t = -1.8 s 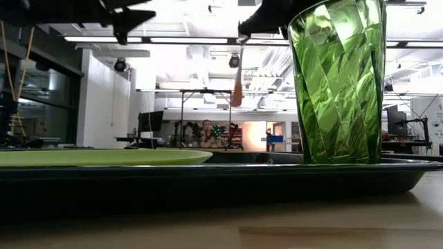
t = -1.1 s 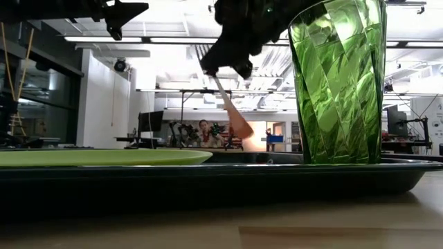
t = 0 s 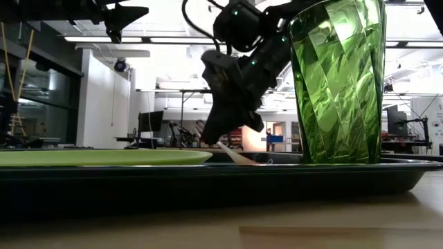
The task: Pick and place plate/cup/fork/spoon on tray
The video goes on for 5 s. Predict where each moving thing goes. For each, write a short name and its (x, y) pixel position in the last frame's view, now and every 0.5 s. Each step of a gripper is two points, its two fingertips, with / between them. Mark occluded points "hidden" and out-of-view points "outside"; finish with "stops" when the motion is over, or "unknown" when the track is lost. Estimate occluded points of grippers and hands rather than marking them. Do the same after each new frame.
fork with orange handle: (227, 148) (232, 163) (227, 165) stops
green faceted cup: (339, 86) (339, 86) (339, 86) (339, 86) (339, 86) (340, 89) (342, 95) (343, 98) (343, 91) (343, 85) (345, 81)
black tray: (208, 183) (208, 183) (208, 183) (208, 183) (208, 183) (210, 184) (213, 186) stops
robot's right gripper: (204, 142)/(204, 142) (210, 165)/(210, 165) (204, 162)/(211, 165) (219, 126)/(226, 130) (278, 7)/(277, 24) (309, 47)/(306, 56) (311, 57)/(307, 66) (314, 36)/(308, 48) (310, 24)/(304, 39) (313, 30)/(305, 46) (325, 10)/(314, 30)

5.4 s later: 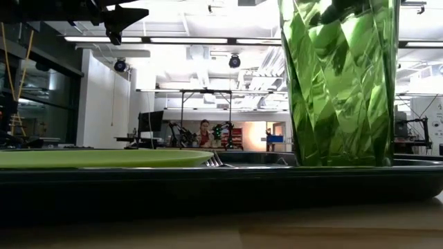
green faceted cup: (341, 80) (342, 80) (342, 80) (342, 80) (345, 80) (352, 80) (356, 77) (262, 35) (143, 38) (90, 84) (84, 101)
robot's left gripper: (148, 12)/outside (148, 12)/outside (148, 12)/outside (148, 12)/outside (148, 12)/outside (148, 13)/outside (149, 22)/(147, 10) outside outside stops
robot's right gripper: (332, 5)/(320, 27) (332, 4)/(319, 25) (314, 6)/(304, 24) (313, 27)/(305, 43) (330, 41)/(322, 55) (331, 58)/(325, 70) (331, 62)/(324, 72) outside (165, 14)/(165, 14) (110, 62)/(110, 62) (114, 81)/(114, 81)

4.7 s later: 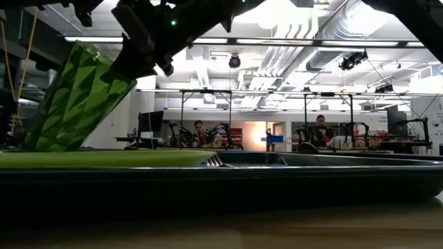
green faceted cup: (80, 100) (86, 102) (86, 100) (85, 100) (85, 100) (84, 100) (118, 75) (149, 72) (143, 74) (116, 80) (102, 89)
robot's left gripper: outside outside outside outside outside outside outside outside (141, 3)/outside (129, 31)/(116, 20) (122, 40)/(109, 29)
robot's right gripper: (107, 80)/(107, 80) (117, 83)/(117, 83) (113, 79)/(113, 79) (113, 78)/(113, 78) (109, 75)/(114, 77) (112, 76)/(113, 76) (136, 53)/(136, 53) (164, 55)/(164, 55) (157, 49)/(157, 49) (134, 57)/(134, 57) (127, 64)/(127, 64)

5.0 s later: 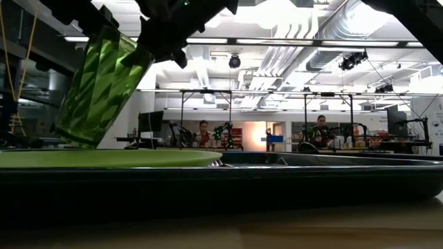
green faceted cup: (102, 89) (90, 94) (112, 98) (119, 103) (118, 103) (115, 103) (111, 104) (110, 104) (107, 104) (108, 91) (109, 79)
light green plate: (105, 159) (106, 159) (114, 160) stops
robot's left gripper: (122, 40)/(109, 29) (118, 42)/(105, 32) (122, 44)/(111, 34) (138, 57)/(131, 52) (132, 65)/(126, 61) (128, 69)/(122, 66) (123, 75)/(116, 72) (122, 79)/(117, 77) (121, 84)/(120, 84) (120, 64)/(120, 64) (118, 66)/(118, 66)
robot's right gripper: (127, 64)/(127, 64) (117, 77)/(117, 77) (132, 75)/(132, 75) (135, 78)/(135, 78) (138, 81)/(138, 81) (135, 78)/(138, 81) (128, 57)/(135, 64) (158, 48)/(161, 54) (192, 69)/(194, 72) (221, 53)/(221, 56) (264, 36)/(264, 40)

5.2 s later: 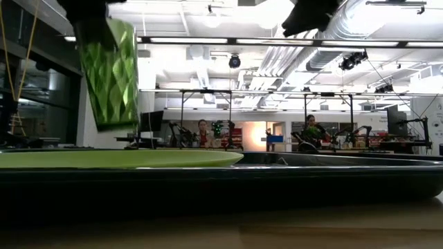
green faceted cup: (109, 75) (85, 61) (46, 73) (44, 94) (42, 98) (47, 99) stops
robot's left gripper: (121, 53)/(121, 53) (102, 43)/(102, 43) (74, 51)/(74, 51) (75, 66)/(75, 66) (69, 72)/(68, 71) (87, 36)/(79, 26) outside outside outside outside outside
robot's right gripper: (280, 28)/(281, 35) (299, 29)/(301, 37) stops

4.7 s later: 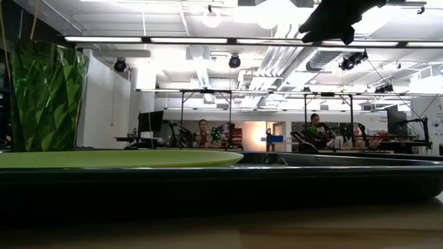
metal spoon: hidden hidden hidden hidden hidden hidden hidden hidden hidden (214, 21) (208, 28)
robot's left gripper: outside outside outside outside outside outside outside outside outside (214, 5)/(214, 5) (207, 16)/(207, 16)
robot's right gripper: (298, 32)/(301, 40) (298, 33)/(301, 41) (298, 33)/(301, 41) (298, 32)/(301, 41) (298, 32)/(301, 41) (298, 33)/(301, 41) (298, 32)/(301, 41) (297, 32)/(300, 40) (284, 29)/(287, 38) (236, 25)/(238, 34) (215, 34)/(217, 42)

